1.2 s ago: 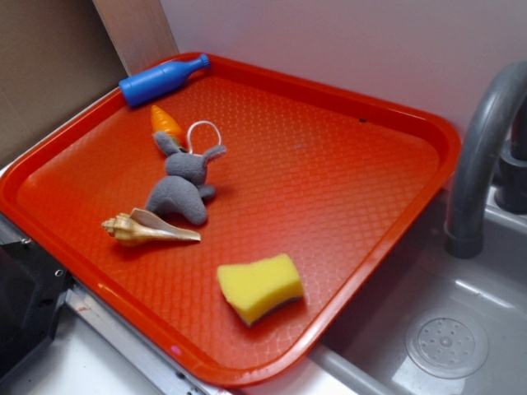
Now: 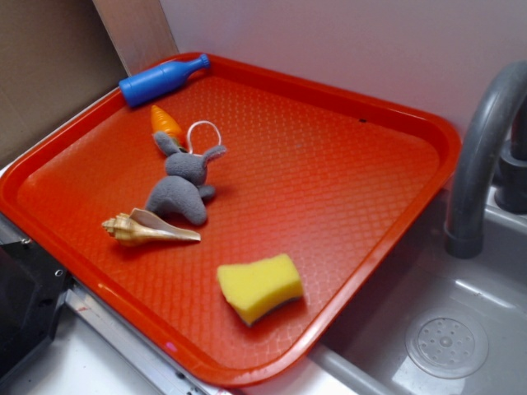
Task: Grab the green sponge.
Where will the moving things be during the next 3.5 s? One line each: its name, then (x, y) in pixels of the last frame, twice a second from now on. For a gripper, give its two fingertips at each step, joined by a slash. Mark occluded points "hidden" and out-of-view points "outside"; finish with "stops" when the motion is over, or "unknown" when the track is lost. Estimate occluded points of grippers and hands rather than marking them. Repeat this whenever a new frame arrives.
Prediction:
yellow sponge: (260, 289) (260, 289) (260, 289) (261, 288) (262, 286) (252, 270) (234, 246) (150, 141)
robot's right gripper: outside (78, 77)/(101, 111) (164, 142)/(186, 187) (221, 223)/(235, 277) (236, 270)/(248, 330) (260, 276)/(275, 336) (257, 278)/(268, 314) (145, 139)/(165, 160)

